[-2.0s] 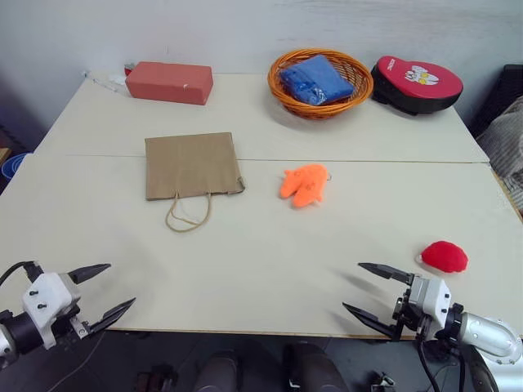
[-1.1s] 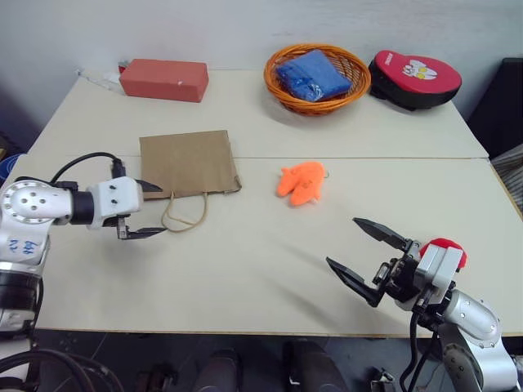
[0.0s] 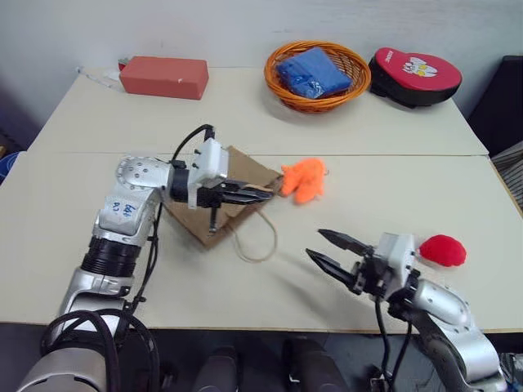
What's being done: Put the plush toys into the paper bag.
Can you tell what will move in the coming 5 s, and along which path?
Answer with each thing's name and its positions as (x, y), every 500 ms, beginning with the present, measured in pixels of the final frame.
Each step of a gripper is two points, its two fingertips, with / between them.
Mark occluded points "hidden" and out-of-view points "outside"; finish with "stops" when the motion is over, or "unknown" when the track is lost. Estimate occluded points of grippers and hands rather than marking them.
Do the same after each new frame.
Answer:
brown paper bag: (221, 198) (232, 206) (229, 211) (231, 212) (229, 212) (231, 213) (229, 215) (230, 214) (231, 214) (227, 212) (226, 210)
orange plush toy: (304, 183) (311, 178) (307, 180) (307, 180) (307, 180) (307, 180) (301, 192) (293, 209) (284, 225) (257, 224) (247, 212)
left gripper: (273, 193)/(272, 196) (287, 194)/(287, 197) (282, 188)/(282, 191) (250, 161)/(250, 164) (253, 163)/(253, 166) (253, 167)/(253, 170) (257, 168)/(257, 172) (261, 169)/(261, 172) (265, 169)/(265, 172) (270, 165)/(270, 169) (274, 164)/(274, 168)
right gripper: (318, 230)/(306, 249) (269, 211)/(268, 213) (239, 210)/(238, 213) (244, 225)/(243, 228) (242, 225)/(242, 228) (339, 194)/(327, 217) (326, 199)/(314, 213) (305, 208)/(298, 217) (284, 216)/(283, 221) (255, 216)/(254, 221) (264, 199)/(260, 208)

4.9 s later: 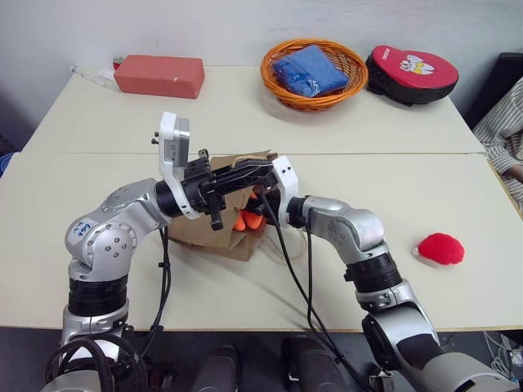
brown paper bag: (224, 208) (233, 216) (235, 220) (240, 221) (242, 222) (243, 223) (240, 225) (240, 226) (239, 225) (235, 224) (212, 223)
orange plush toy: (247, 210) (250, 218) (251, 222) (257, 224) (258, 225) (255, 226) (252, 229) (253, 229) (253, 228) (250, 225) (231, 218)
red plush toy: (443, 253) (443, 253) (443, 253) (449, 257) (451, 256) hidden (449, 261) (450, 259) (385, 236) (281, 212) (240, 199)
left gripper: (274, 164)/(274, 167) (274, 166)/(274, 169) (275, 172)/(275, 176) (279, 177)/(279, 180) (275, 176)/(275, 179) (262, 169)/(262, 172) (263, 171)/(263, 174) (269, 175)/(269, 179) (268, 173)/(268, 176) (260, 170)/(260, 174) (259, 172)/(259, 175)
right gripper: (243, 201)/(242, 207) (348, 192)/(333, 215) (486, 265)/(456, 288) (472, 250)/(439, 270) (428, 239)/(418, 248) (340, 212)/(337, 217) (403, 217)/(385, 233) (465, 241)/(439, 262) (391, 232)/(378, 248) (283, 210)/(279, 223) (237, 198)/(234, 207)

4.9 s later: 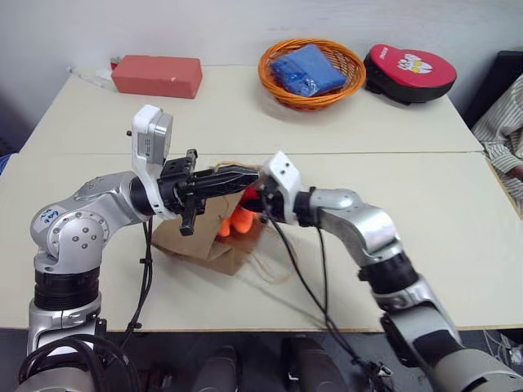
brown paper bag: (216, 221) (199, 231) (203, 240) (208, 250) (212, 257) (214, 259) (214, 260) (238, 234) (270, 189) (273, 174) (288, 176)
orange plush toy: (234, 216) (219, 225) (223, 230) (226, 236) (230, 240) (232, 241) (232, 242) (253, 220) (270, 180) (277, 165) (299, 173)
red plush toy: (246, 196) (217, 210) hidden hidden hidden hidden hidden hidden (277, 202) (271, 186) hidden
left gripper: (258, 172)/(258, 176) (260, 171)/(260, 175) (259, 171)/(259, 174) (258, 170)/(258, 173) (258, 170)/(258, 174) (261, 179)/(261, 182) (261, 182)/(261, 185) (260, 163)/(260, 166) (262, 113)/(263, 116) (249, 116)/(251, 119) (222, 122)/(239, 155)
right gripper: (244, 196)/(241, 205) (209, 206)/(208, 215) (222, 209)/(224, 229) (235, 212)/(240, 243) (256, 209)/(262, 247) (295, 220)/(295, 236) (293, 239)/(292, 241) (305, 197)/(305, 200) (330, 122)/(330, 125) (301, 129)/(301, 132) (327, 158)/(327, 162)

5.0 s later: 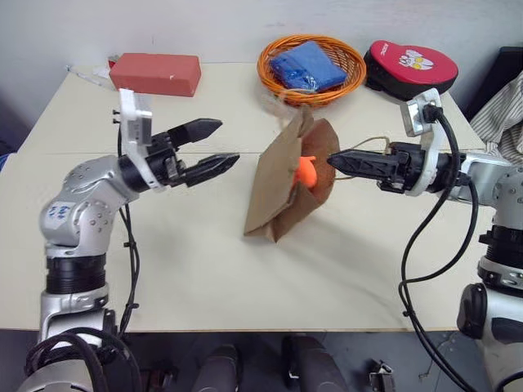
brown paper bag: (288, 176) (304, 181) (290, 175) (286, 172) (289, 172) (288, 172) (286, 172) (285, 172) (286, 169) (282, 193) (281, 223)
orange plush toy: (299, 173) (318, 179) (296, 171) (290, 171) (293, 171) (291, 170) (288, 169) (289, 169) (290, 164) (293, 188) (298, 218)
left gripper: (222, 122)/(239, 155) (209, 147)/(227, 178) (213, 152)/(232, 183) (215, 155)/(235, 187) (216, 170)/(237, 201) (232, 180)/(256, 209) (251, 187)/(281, 214) (266, 187)/(294, 209) (270, 188)/(281, 196) (254, 200)/(257, 203) (236, 215)/(238, 219)
right gripper: (327, 158)/(327, 162) (317, 140)/(316, 153) (295, 142)/(292, 166) (311, 151)/(314, 186) (337, 166)/(341, 203) (324, 181)/(326, 206) (300, 195)/(301, 206) (282, 206)/(281, 208) (278, 213)/(278, 215) (314, 216)/(313, 218) (378, 221)/(371, 240)

